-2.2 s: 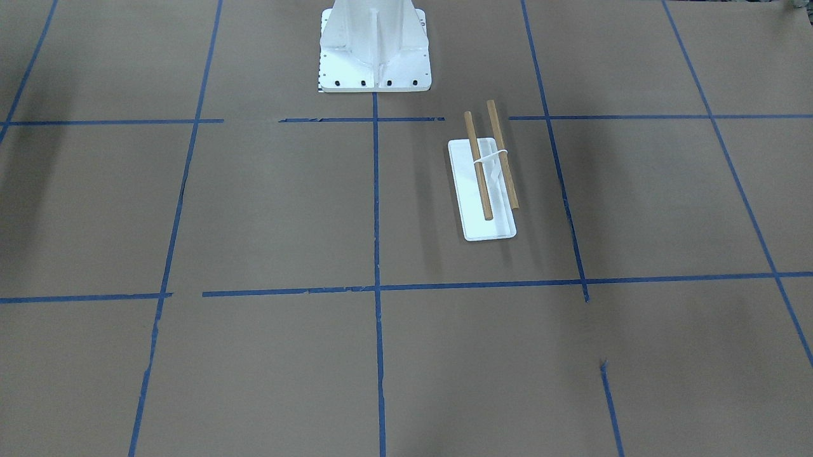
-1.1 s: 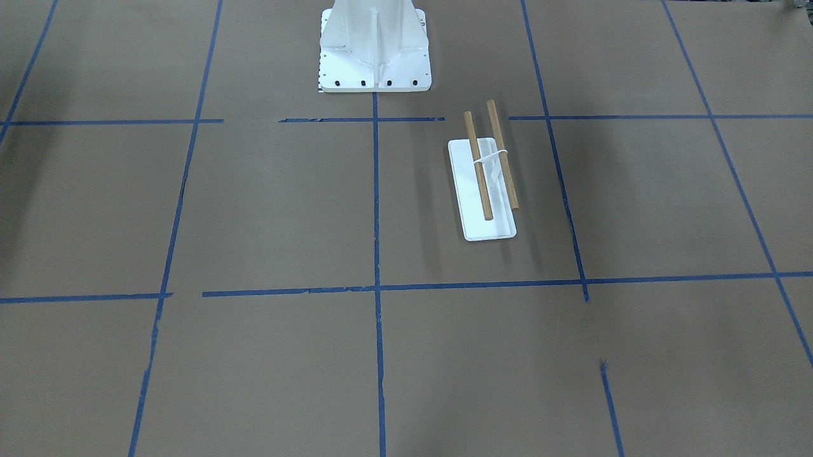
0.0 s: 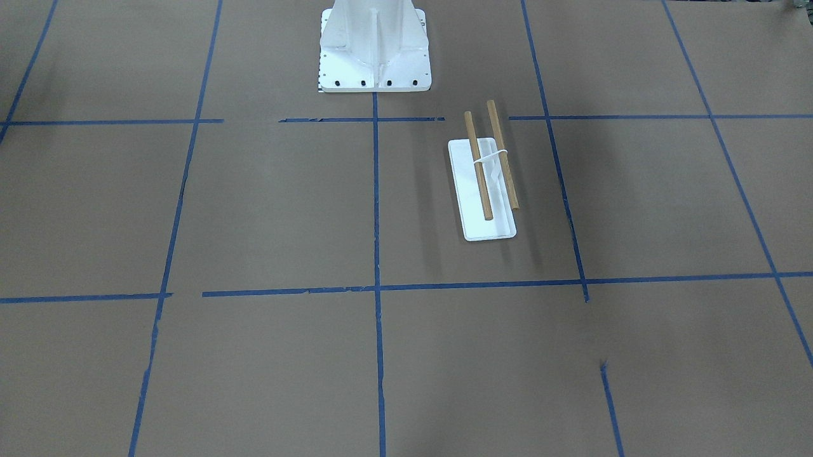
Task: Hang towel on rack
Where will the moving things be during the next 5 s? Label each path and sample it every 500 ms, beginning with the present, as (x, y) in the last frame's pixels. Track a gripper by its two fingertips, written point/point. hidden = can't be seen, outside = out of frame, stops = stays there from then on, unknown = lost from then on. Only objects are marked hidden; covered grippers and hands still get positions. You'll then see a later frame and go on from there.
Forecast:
purple towel: hidden hidden hidden hidden hidden hidden hidden hidden hidden (63, 317) (202, 270)
robot's left gripper: outside outside outside outside outside outside outside outside outside (780, 255)/(727, 241) (613, 247)/(574, 237)
robot's right gripper: outside outside outside outside outside outside outside outside outside (5, 296)/outside (239, 242)/(233, 246)

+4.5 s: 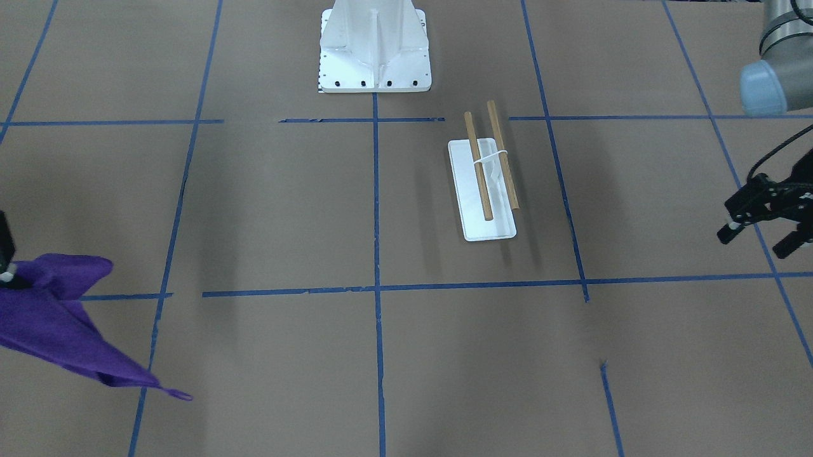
purple towel: (63, 317) (208, 268) (341, 221) (351, 204) (360, 188) (360, 179) (356, 177) (354, 179) (351, 181) (359, 189) (379, 190)
robot's left gripper: (773, 255)/(721, 241) (607, 246)/(569, 236) (500, 219)/(470, 222) (428, 205)/(402, 217) (394, 212)/(371, 230) (387, 214)/(366, 230) (374, 223)/(373, 224) (369, 215)/(368, 216) (358, 196)/(357, 196) (352, 171)/(351, 171) (338, 145)/(337, 144)
robot's right gripper: (16, 296)/(8, 299) (246, 239)/(240, 243) (319, 188)/(313, 192) (329, 167)/(323, 171) (338, 151)/(332, 156) (338, 140)/(332, 146) (332, 139)/(327, 144) (309, 119)/(280, 147) (206, 86)/(160, 123) (81, 129)/(31, 152) outside

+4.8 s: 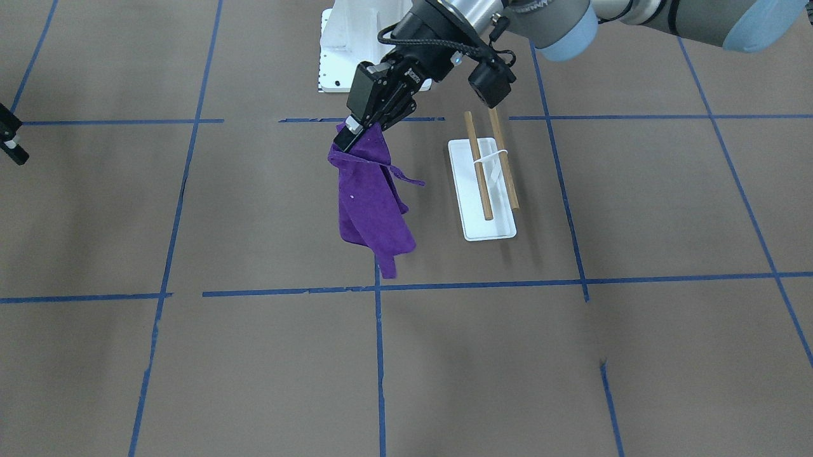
purple towel: (370, 198) (393, 178) (416, 158) (439, 139) (464, 150) (490, 161) (505, 169) (504, 173) (490, 174) (483, 174) (483, 174)
robot's left gripper: (340, 150)/(339, 150) (349, 133)/(347, 132) (381, 123)/(380, 123) (450, 116)/(449, 116) (505, 139)/(504, 139) (547, 166)/(546, 166) (556, 186)/(555, 186) (578, 195)/(568, 195) (608, 196)/(570, 197) (668, 201)/(622, 199) (725, 199)/(673, 195)
robot's right gripper: (13, 161)/outside outside outside outside outside outside outside outside outside outside outside

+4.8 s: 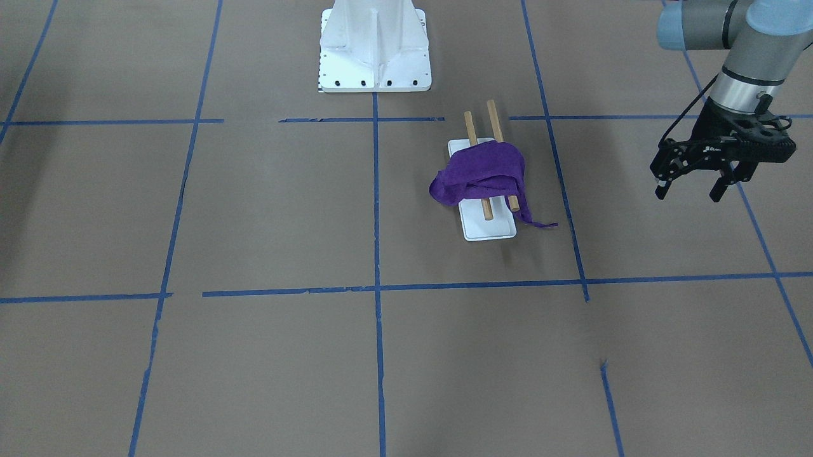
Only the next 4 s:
robot's left gripper: (709, 201)/(658, 199) (783, 196)/(725, 192) outside/(808, 177) outside outside stops

